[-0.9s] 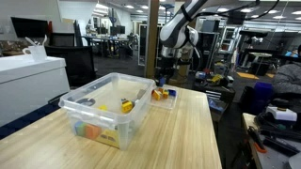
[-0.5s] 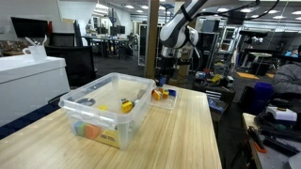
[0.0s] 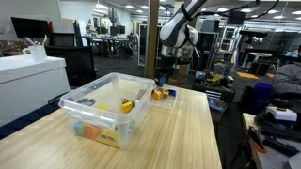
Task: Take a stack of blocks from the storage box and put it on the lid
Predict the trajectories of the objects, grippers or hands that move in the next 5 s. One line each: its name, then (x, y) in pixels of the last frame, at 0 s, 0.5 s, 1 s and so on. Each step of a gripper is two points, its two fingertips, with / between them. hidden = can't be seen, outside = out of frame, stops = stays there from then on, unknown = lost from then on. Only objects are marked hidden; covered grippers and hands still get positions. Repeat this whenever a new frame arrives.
yellow block stack: (127, 106) (127, 106) (127, 106) (127, 106) (127, 106) (127, 106) (127, 105) (127, 105) (128, 104) (128, 103) (136, 91)
robot gripper: (156, 82)/(167, 83) (150, 70)/(164, 70) (142, 72)/(151, 71) (133, 75)/(137, 72) (130, 86)/(132, 85) (126, 93)/(128, 92) (120, 98)/(128, 91) (116, 100)/(129, 94) (115, 102)/(129, 96) (118, 105)/(130, 99) (128, 92)/(139, 88)

